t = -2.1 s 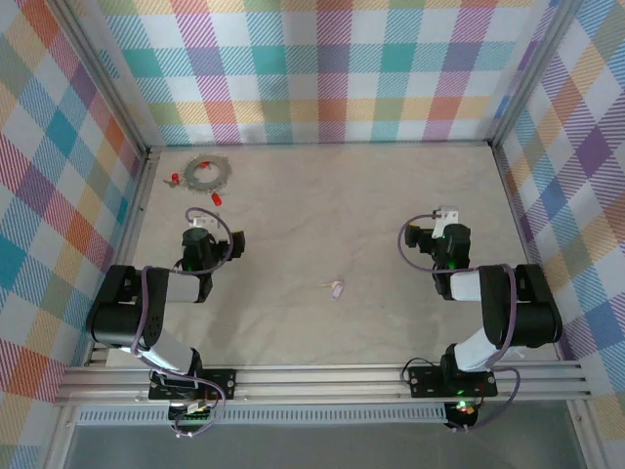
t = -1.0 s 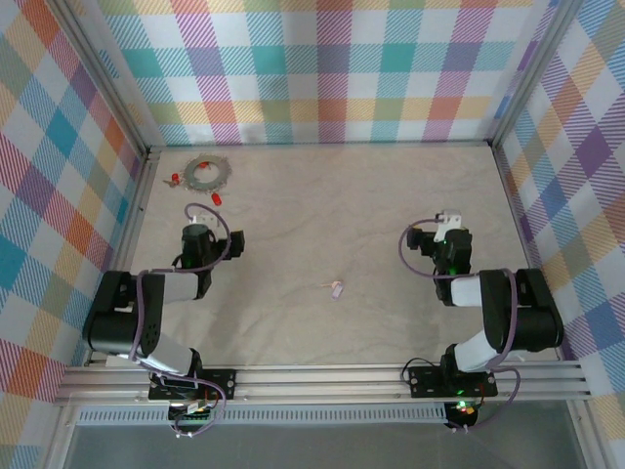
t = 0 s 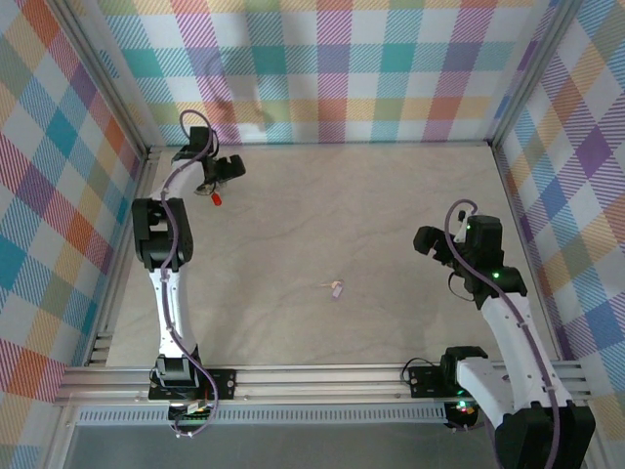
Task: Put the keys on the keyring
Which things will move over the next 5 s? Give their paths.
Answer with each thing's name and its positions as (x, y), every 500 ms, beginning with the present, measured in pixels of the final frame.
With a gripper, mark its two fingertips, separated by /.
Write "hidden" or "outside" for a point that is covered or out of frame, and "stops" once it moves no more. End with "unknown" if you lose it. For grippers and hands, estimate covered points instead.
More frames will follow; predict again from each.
large metal keyring disc with tags: (206, 173) (206, 174) (211, 179) (221, 188) (221, 188) (221, 189) (229, 195) (262, 223) (284, 257) (283, 263) (283, 263)
robot's left gripper: (209, 180)/(236, 170) (221, 180)/(246, 169) (235, 194)/(261, 185) (283, 227)/(312, 224) (242, 171)/(269, 162) (237, 179)/(263, 169) (247, 193)/(271, 183) (289, 232)/(315, 225) (291, 277)/(318, 270) (256, 245)/(283, 234) (240, 251)/(266, 237)
robot's right gripper: (422, 235)/(454, 247) (425, 242)/(457, 255) (420, 236)/(450, 251) (418, 235)/(447, 251) (417, 235)/(446, 250) (419, 237)/(448, 252) (418, 234)/(446, 251) (418, 231)/(447, 246) (411, 241)/(436, 253) (339, 279)/(356, 277) (299, 289)/(309, 283)

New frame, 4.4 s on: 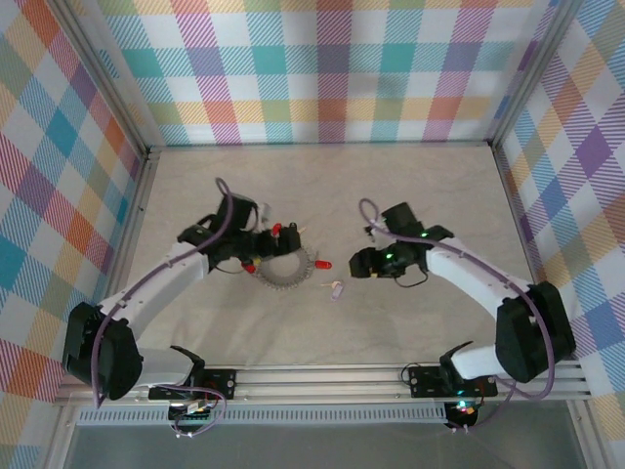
robot's left gripper: (269, 254)/(297, 245) (243, 251)/(269, 238) (235, 250)/(262, 237) (234, 253)/(261, 239) (234, 253)/(261, 239) (234, 254)/(261, 240) (234, 254)/(261, 239) (234, 254)/(261, 239) (235, 254)/(261, 239) stops
robot's right gripper: (353, 271)/(370, 271) (300, 291)/(311, 285) (300, 299)/(303, 290) (299, 285)/(299, 272) (304, 286)/(302, 274) (305, 292)/(303, 280) (304, 298)/(302, 284) (297, 294)/(298, 280) (298, 298)/(300, 285) (289, 296)/(293, 286) (291, 289)/(295, 286)

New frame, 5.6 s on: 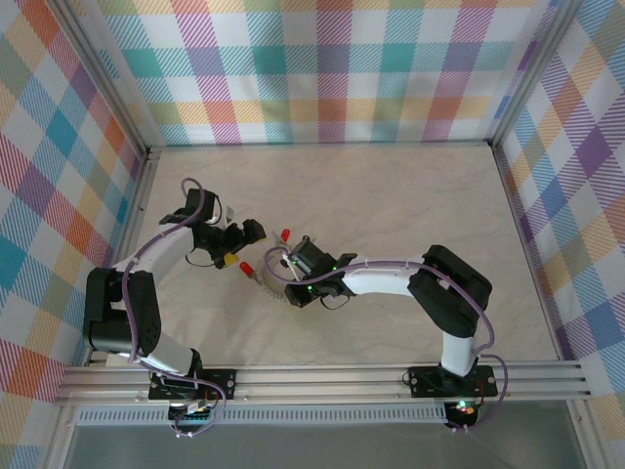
robot's right gripper: (290, 296)/(295, 293) (285, 295)/(289, 293) (296, 282)/(305, 279) (295, 295)/(304, 293) (294, 294)/(304, 292) (290, 292)/(298, 290) (287, 291)/(294, 290) (292, 293)/(303, 291) (286, 291)/(293, 290) (280, 291)/(286, 290) (288, 287)/(295, 287)

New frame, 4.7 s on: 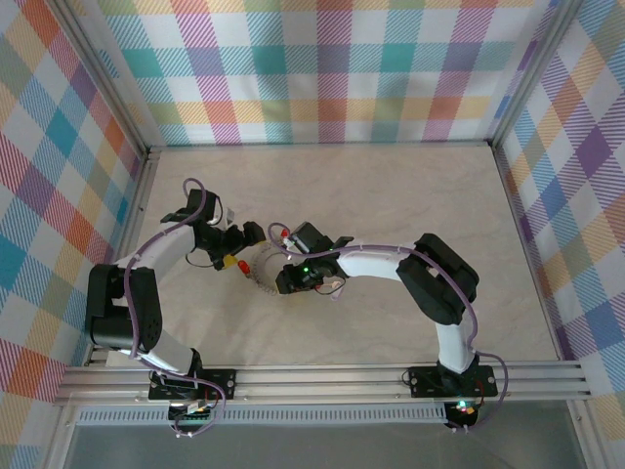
robot's left gripper: (237, 259)/(262, 242) (236, 259)/(261, 242) (237, 260)/(261, 241) (235, 262)/(260, 243) (235, 263)/(260, 245) (231, 265)/(257, 247) (230, 264)/(256, 247) (229, 264)/(255, 246) (229, 264)/(255, 246) (229, 262)/(255, 245) (241, 239)/(260, 227)
robot's right gripper: (279, 290)/(286, 289) (293, 289)/(299, 289) (292, 289)/(301, 289) (291, 289)/(298, 289) (297, 279)/(301, 279) (298, 276)/(304, 278) (292, 281)/(299, 284) (292, 283)/(297, 285) (291, 281)/(294, 282) (293, 278)/(294, 278) (305, 266)/(305, 265)

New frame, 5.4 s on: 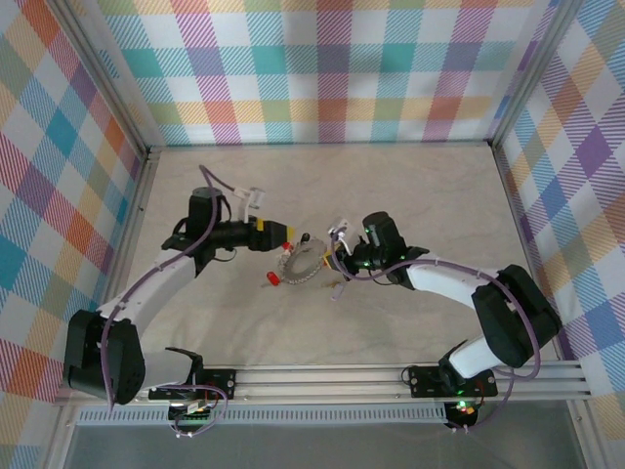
large metal keyring disc with tags: (303, 261) (317, 263) (307, 256) (290, 263) (296, 272) (293, 273) (291, 275) (289, 279) (297, 284) (305, 283) (304, 274)
robot's left gripper: (279, 228)/(292, 232) (293, 220)/(299, 230) (289, 230)/(293, 245) (292, 235)/(295, 251) (291, 247)/(291, 247) (289, 251)/(289, 251) (290, 255)/(290, 255) (289, 257)/(289, 258) (299, 265)/(299, 265) (307, 261)/(307, 261) (301, 255)/(301, 255)
robot's right gripper: (324, 257)/(324, 257) (320, 242)/(320, 242) (313, 235)/(313, 235) (298, 242)/(298, 241) (295, 247)/(295, 246) (298, 254)/(298, 244) (297, 272)/(297, 260) (300, 274)/(300, 263) (303, 275)/(303, 261) (309, 274)/(310, 258) (329, 267)/(342, 243)

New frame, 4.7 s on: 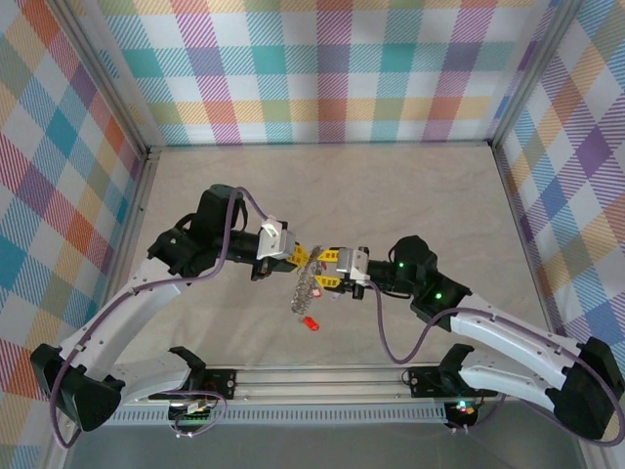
large metal keyring disc with tags: (308, 281) (301, 269) (295, 264) (291, 262) (288, 261) (285, 260) (291, 270) stops
key with lilac tag: (335, 288) (335, 288) (335, 288) (334, 286) (333, 279) (332, 273) (314, 266) (298, 263) (297, 261) (296, 258) (294, 254)
robot's left gripper: (307, 259)/(307, 259) (296, 248)/(296, 248) (281, 237)/(281, 237) (281, 237)/(281, 237) (281, 237)/(281, 237) (283, 241)/(283, 241) (286, 246)/(286, 246) (288, 252)/(288, 252) (290, 250)/(290, 251) stops
robot's right gripper: (316, 275)/(318, 259) (343, 254)/(363, 241) (344, 280)/(353, 281) (339, 282)/(346, 284) (339, 282)/(340, 282) (337, 267)/(337, 267) (315, 259)/(315, 259) (300, 257)/(300, 257) (298, 257)/(298, 256) (295, 249)/(296, 249) (297, 246)/(297, 246)

